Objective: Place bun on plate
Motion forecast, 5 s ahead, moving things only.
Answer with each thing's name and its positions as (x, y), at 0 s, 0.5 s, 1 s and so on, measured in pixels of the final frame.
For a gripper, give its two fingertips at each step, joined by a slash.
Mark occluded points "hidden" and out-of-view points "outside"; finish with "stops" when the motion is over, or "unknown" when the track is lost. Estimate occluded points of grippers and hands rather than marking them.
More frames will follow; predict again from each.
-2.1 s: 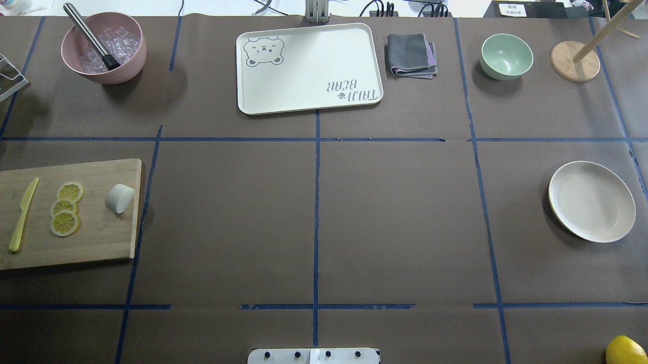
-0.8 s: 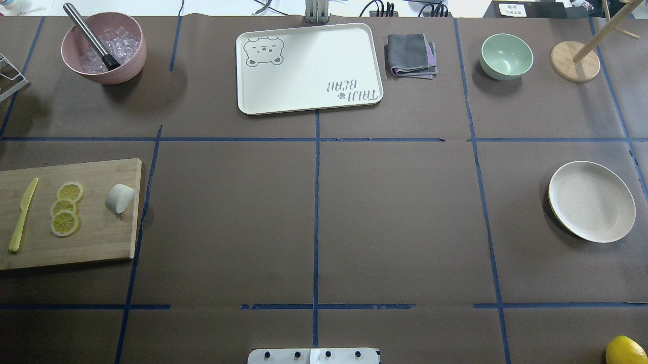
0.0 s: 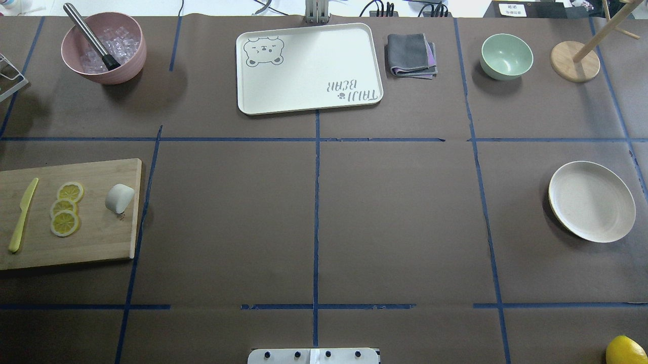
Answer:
round white plate: (591, 201) (591, 201) (591, 201) (591, 201) (591, 201) (569, 192) (528, 175) (488, 157) (434, 156) (366, 172) (316, 184)
robot's right gripper: outside (641, 158)/outside (617, 183)/outside (611, 194)/(641, 194) (612, 197)/(632, 197) (619, 197)/(622, 197) (608, 188)/(610, 188) (551, 157)/(553, 158) (456, 158)/(458, 158) (377, 178)/(379, 178) (353, 192)/(355, 193)

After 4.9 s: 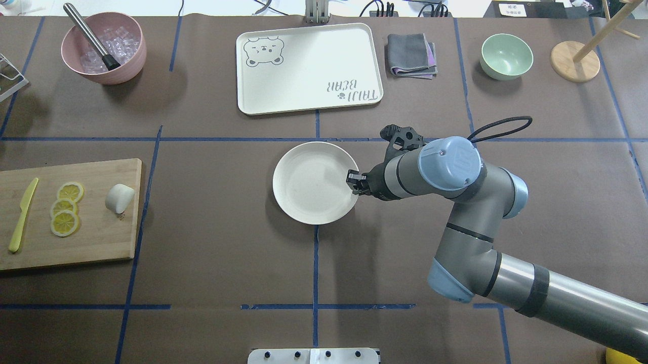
robot's left gripper: outside outside outside outside outside (14, 173)/(58, 176) (73, 191)/(113, 193) (98, 192)/(136, 194) (101, 195)/(137, 197) (104, 197)/(135, 199) (107, 198)/(133, 200)
robot's right gripper: (356, 190)/(357, 190) (353, 196)/(354, 196) (347, 188)/(364, 193) (357, 160)/(394, 174) (400, 132)/(438, 146) (462, 117)/(501, 126) (541, 120)/(580, 120) (583, 128)/(623, 125) stops

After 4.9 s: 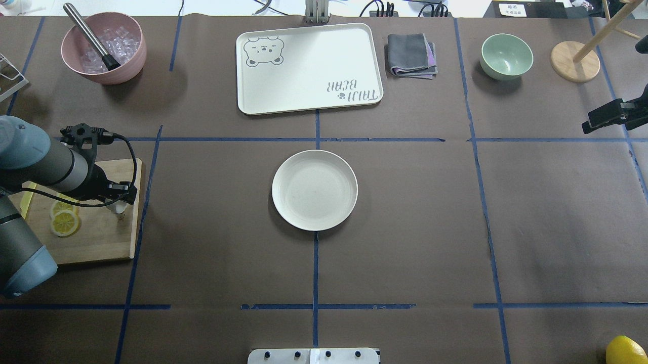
small white bun: (119, 198) (120, 199) (123, 200) (147, 187) (200, 182) (265, 183) (309, 188) (314, 195) stops
robot's left gripper: (106, 198)/(134, 200) (111, 199)/(130, 200) (116, 199)/(130, 200) (137, 189)/(151, 190) (198, 186)/(212, 184) (273, 187)/(286, 184) (305, 191)/(318, 189) (308, 196)/(320, 193) (307, 195)/(322, 192) (302, 195)/(326, 190) (291, 187)/(328, 181)
robot's right gripper: (585, 129)/(624, 126) (586, 126)/(626, 123) (589, 126)/(628, 123) (599, 126)/(639, 124) (630, 135)/outside outside outside stops

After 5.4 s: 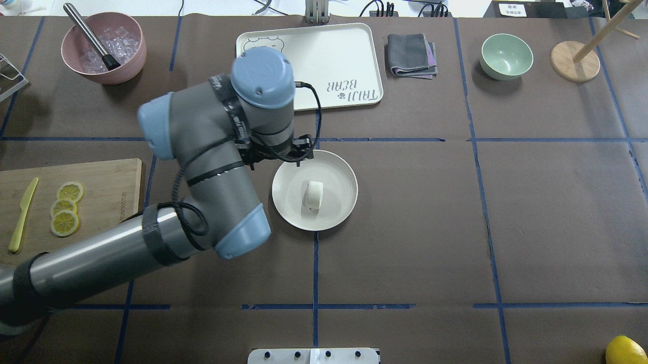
robot's left gripper: (255, 166)/(295, 163) (152, 133)/(197, 137) (1, 109)/(45, 120) outside outside outside outside stops

